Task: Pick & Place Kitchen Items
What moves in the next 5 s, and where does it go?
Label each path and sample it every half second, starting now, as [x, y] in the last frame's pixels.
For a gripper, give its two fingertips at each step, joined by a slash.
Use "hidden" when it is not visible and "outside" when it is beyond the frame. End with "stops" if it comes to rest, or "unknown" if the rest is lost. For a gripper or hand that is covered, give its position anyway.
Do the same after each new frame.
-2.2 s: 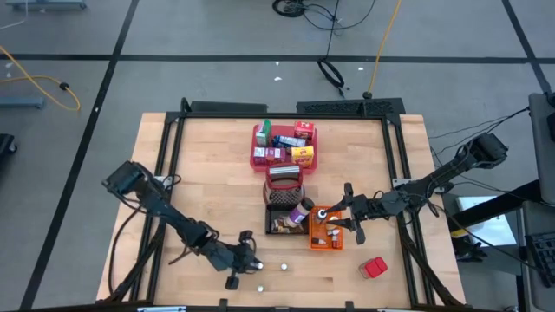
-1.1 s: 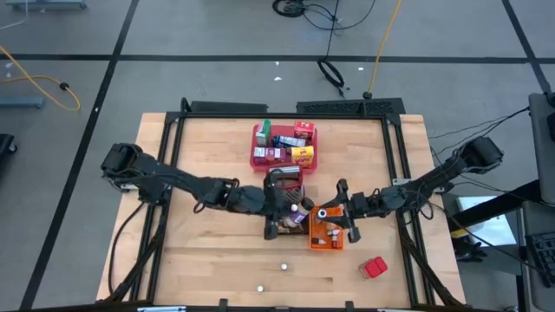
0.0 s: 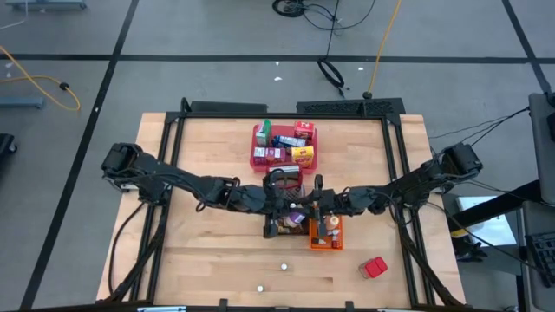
small white-capped bottle: [293, 207] [292, 208] [300, 210] [314, 220] [329, 231] [331, 235] [334, 239] stops
robot's left gripper: [295, 205]/[295, 208] [295, 205]/[295, 209] [294, 202]/[294, 213] [292, 205]/[292, 216] [291, 212]/[291, 223] [290, 220]/[289, 231] [287, 239]/[284, 250] [286, 259]/[282, 268] [289, 267]/[285, 276] [288, 267]/[285, 274] [289, 269]/[288, 271]
robot's right gripper: [291, 207]/[291, 202] [291, 206]/[291, 204] [296, 208]/[295, 205] [320, 225]/[319, 223] [328, 231]/[327, 229] [327, 230]/[326, 222] stops

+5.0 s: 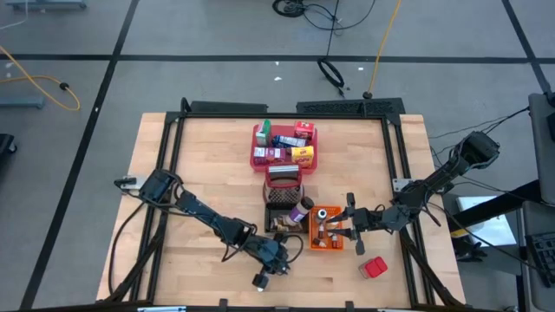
small white-capped bottle: hidden [287, 266] [298, 240] [306, 228] [324, 240] [328, 241] stops
robot's left gripper: [289, 269]/[288, 271] [291, 266]/[290, 268] [302, 240]/[302, 243] [312, 226]/[311, 228] [329, 240]/[329, 242] [332, 239]/[332, 243] [332, 238]/[331, 243] [330, 239]/[329, 244] [329, 239]/[328, 245] [331, 232]/[331, 237] [335, 231]/[335, 236]
robot's right gripper: [327, 230]/[326, 223] [327, 230]/[326, 223] [327, 229]/[326, 223] [327, 229]/[326, 222] [327, 228]/[326, 222] [327, 228]/[326, 222] [327, 229]/[326, 222] [346, 251]/[343, 244] [376, 261]/[371, 256] [393, 273]/[390, 270] [397, 270]/[396, 269]

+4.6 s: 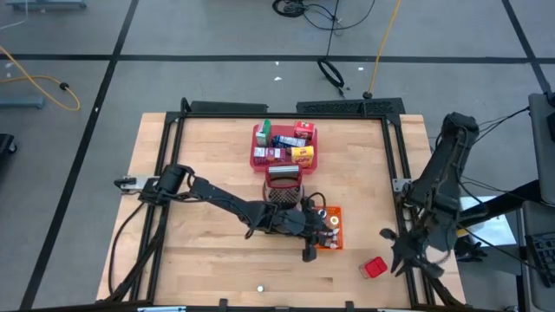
robot's right gripper: [396, 276]/[393, 274] [395, 270]/[394, 269] [381, 270]/[380, 269] [383, 279]/[374, 265] [380, 278]/[372, 262] [381, 278]/[372, 262] [381, 277]/[372, 262] [380, 277]/[372, 261] [382, 280]/[373, 264] [382, 276]/[375, 263] [379, 275]/[372, 263]

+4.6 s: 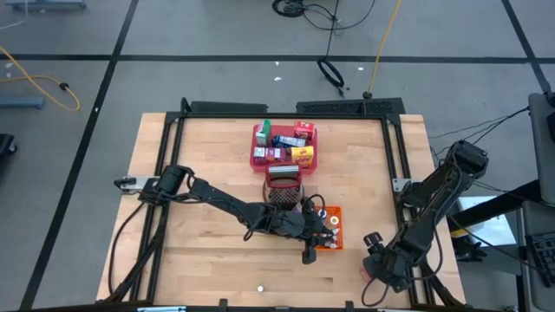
red-lidded spice jar: [373, 270] [364, 262] [356, 255] [347, 247] [339, 241] [331, 234] [329, 233] [302, 221] [289, 216] [282, 214] [281, 213]
robot's left gripper: [333, 233]/[333, 238] [332, 233]/[332, 239] [333, 234]/[333, 239] [337, 239]/[336, 248] [337, 232]/[337, 250] [336, 227]/[338, 238] [333, 228]/[335, 238] [299, 215]/[303, 224] [279, 207]/[285, 215] stops
robot's right gripper: [381, 276]/[375, 265] [378, 274]/[372, 263] [363, 262]/[357, 250] [353, 254]/[348, 242] [346, 248]/[342, 236] [340, 244]/[336, 232] [341, 246]/[336, 233] [345, 250]/[340, 238] stops

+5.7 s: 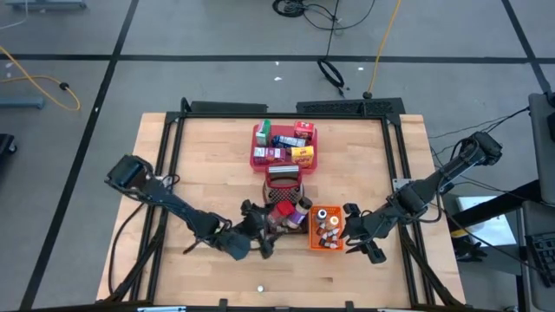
robot's left gripper: [276, 208]/[286, 230] [269, 249]/[272, 274] [268, 266]/[270, 291] [268, 275]/[270, 298] [271, 278]/[274, 301] [270, 284]/[270, 292] [272, 284]/[272, 288] [288, 272]/[288, 275] [311, 254]/[311, 257] [325, 237]/[326, 240] [326, 231]/[327, 235]

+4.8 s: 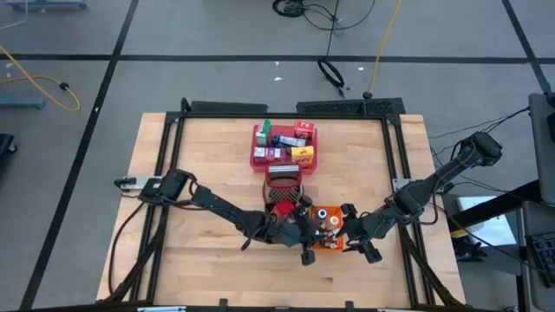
robot's left gripper: [326, 232]/[327, 235] [327, 229]/[329, 233] [329, 224]/[330, 229] [328, 223]/[331, 231] [329, 227]/[331, 240] [294, 210]/[296, 224] [241, 174]/[246, 187] [219, 168]/[223, 179] stops
robot's right gripper: [342, 250]/[336, 238] [342, 250]/[336, 238] [342, 250]/[336, 238] [342, 250]/[336, 238] [341, 251]/[335, 239] [350, 240]/[344, 227] [371, 216]/[365, 204] [381, 202]/[375, 189] [359, 210]/[356, 197] [353, 214]/[350, 202] [353, 215]/[350, 202]

